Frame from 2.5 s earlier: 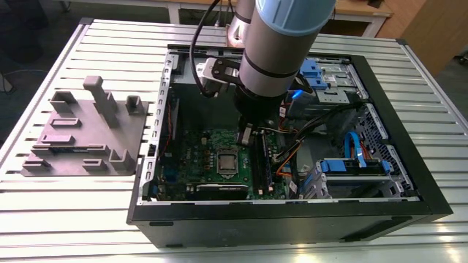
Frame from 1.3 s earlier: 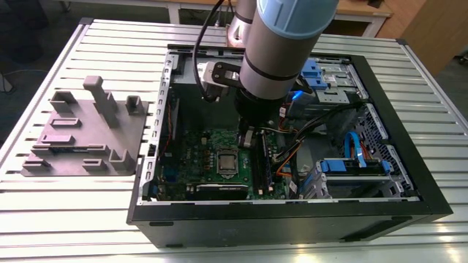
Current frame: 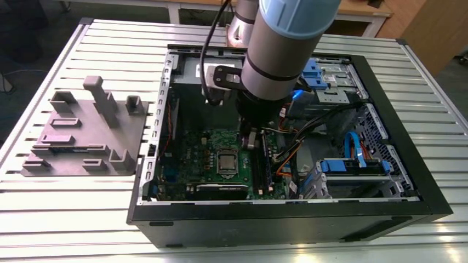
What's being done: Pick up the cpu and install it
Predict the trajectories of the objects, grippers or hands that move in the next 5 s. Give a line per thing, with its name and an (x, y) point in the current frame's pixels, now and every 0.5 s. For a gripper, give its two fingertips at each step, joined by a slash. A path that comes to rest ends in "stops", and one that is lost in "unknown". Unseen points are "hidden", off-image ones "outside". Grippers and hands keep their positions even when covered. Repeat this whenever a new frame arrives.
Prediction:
gripper: (244, 144)/(244, 145) (244, 146)/(244, 146) (244, 146)/(244, 147) (244, 147)/(244, 147) (244, 148)/(244, 148) (244, 148)/(244, 148) (244, 148)/(244, 148) (244, 148)/(244, 148) (243, 149)/(243, 149) (243, 151)/(243, 151) (244, 154)/(244, 154)

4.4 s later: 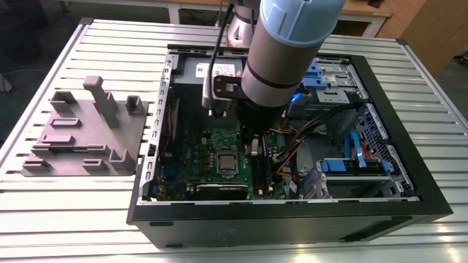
gripper: (243, 151)/(243, 151) (244, 153)/(244, 153) (243, 156)/(243, 156) (243, 157)/(243, 158) (243, 159)/(243, 159) (243, 160)/(243, 160) (243, 161)/(243, 161) (243, 163)/(243, 163) (243, 165)/(243, 165) (243, 166)/(243, 166) (242, 169)/(242, 169)

